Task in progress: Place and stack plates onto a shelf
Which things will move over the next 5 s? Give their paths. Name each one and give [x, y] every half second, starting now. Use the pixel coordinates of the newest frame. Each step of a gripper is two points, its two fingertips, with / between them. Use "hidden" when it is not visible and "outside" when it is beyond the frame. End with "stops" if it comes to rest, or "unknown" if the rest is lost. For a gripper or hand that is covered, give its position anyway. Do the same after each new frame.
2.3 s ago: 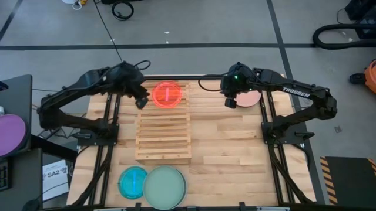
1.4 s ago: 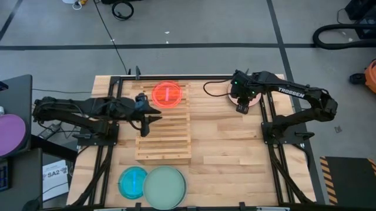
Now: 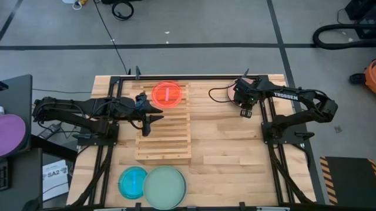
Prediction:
pink plate: [244, 93] [244, 92] [244, 92] [245, 91] [247, 90] [250, 90] [249, 92] [244, 90] [229, 78] [209, 79] [192, 94]
robot's left gripper: [163, 112]/[164, 117] [163, 112]/[164, 117] [163, 112]/[164, 117] [163, 112]/[164, 117] [163, 112]/[164, 117] [163, 112]/[164, 117] [163, 112]/[164, 117] [163, 112]/[164, 117] [164, 111]/[164, 115] [167, 106]/[167, 111] [169, 101]/[170, 107]
robot's right gripper: [244, 107]/[245, 103] [244, 108]/[245, 105] [245, 108]/[245, 106] [243, 106]/[243, 105] [244, 107]/[244, 106] [247, 103]/[247, 102] [244, 106]/[244, 106] [243, 106]/[243, 106] [231, 93]/[231, 92] [218, 97]/[218, 96] [204, 110]/[204, 109]

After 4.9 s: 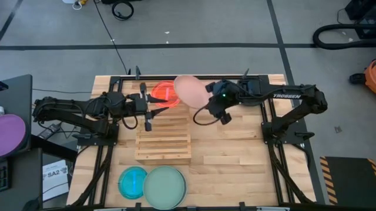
pink plate: [192, 92] [188, 107] [186, 114] [184, 116] [180, 116] [179, 115] [178, 113] [177, 113] [174, 118] [165, 123] [163, 125]
robot's left gripper: [168, 101]/[169, 107] [178, 102]/[178, 108] [176, 118]/[174, 123] [172, 122]/[170, 127] [170, 125]/[168, 130] [168, 129]/[168, 130] [169, 128]/[169, 129] [169, 128]/[169, 129] [166, 136]/[165, 137] [159, 142]/[158, 143] [161, 141]/[160, 141]
robot's right gripper: [205, 108]/[205, 108] [203, 123]/[203, 122] [204, 127]/[204, 126] [202, 128]/[202, 127] [198, 126]/[198, 126] [197, 126]/[196, 124] [194, 123]/[193, 120] [194, 124]/[191, 117] [202, 115]/[201, 108] [215, 111]/[215, 103] [211, 117]/[211, 110]

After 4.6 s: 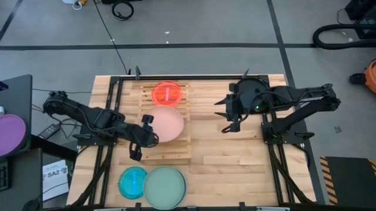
robot's left gripper: [158, 141]/[158, 142] [161, 141]/[161, 142] [161, 144]/[161, 146] [161, 145]/[161, 147] [161, 143]/[160, 149] [164, 143]/[163, 151] [152, 167]/[152, 174] [141, 186]/[143, 192] [141, 194]/[145, 199] [139, 188]/[144, 192] [139, 184]/[145, 188]
robot's right gripper: [215, 113]/[214, 105] [211, 117]/[211, 110] [211, 118]/[211, 110] [211, 118]/[211, 110] [211, 118]/[211, 110] [211, 118]/[211, 110] [212, 123]/[211, 115] stops

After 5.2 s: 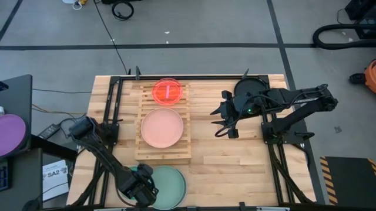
sage green plate: [164, 188] [164, 188] [159, 196] [159, 196] [158, 199] [160, 197] [163, 182] [163, 161] [161, 143] [162, 129] [162, 129]
robot's left gripper: [140, 183]/[146, 187] [141, 185]/[145, 188] [144, 187]/[144, 187] [143, 187]/[144, 187] [142, 187]/[143, 188] [142, 189]/[143, 189] [146, 174]/[147, 174] [142, 155]/[143, 155] [141, 139]/[142, 139] [142, 126]/[143, 126] [141, 125]/[141, 125]

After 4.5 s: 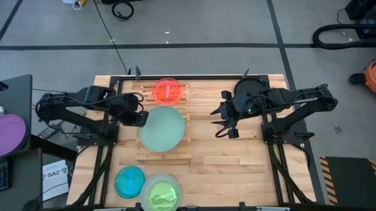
robot's left gripper: [142, 126]/[143, 126] [141, 125]/[141, 125] [142, 126]/[143, 126] [143, 125]/[144, 125] [143, 124]/[144, 125] [142, 124]/[145, 125] [140, 125]/[147, 127] [138, 137]/[144, 140] [143, 161]/[149, 164] [151, 183]/[156, 187] [150, 188]/[155, 192]

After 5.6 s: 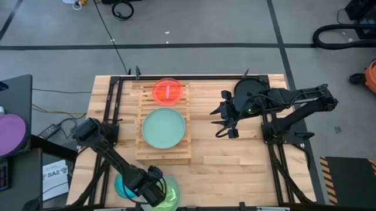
translucent lime green plate: [163, 196] [163, 196] [163, 196] [161, 198] [161, 198] [161, 197] [163, 195] [172, 193] [187, 183] [197, 171] [203, 175]
robot's left gripper: [150, 186]/[155, 191] [150, 185]/[154, 190] [150, 186]/[155, 191] [151, 187]/[153, 189] [152, 188]/[152, 188] [151, 189]/[151, 189] [152, 186]/[152, 186] [160, 184]/[160, 184] [173, 173]/[173, 173] [183, 160]/[183, 161] [189, 163]/[189, 163]
robot's right gripper: [211, 123]/[210, 115] [211, 123]/[210, 115] [211, 123]/[210, 115] [211, 123]/[210, 115] [211, 123]/[210, 115] [211, 123]/[210, 115] [211, 123]/[210, 115] [214, 131]/[211, 124] stops

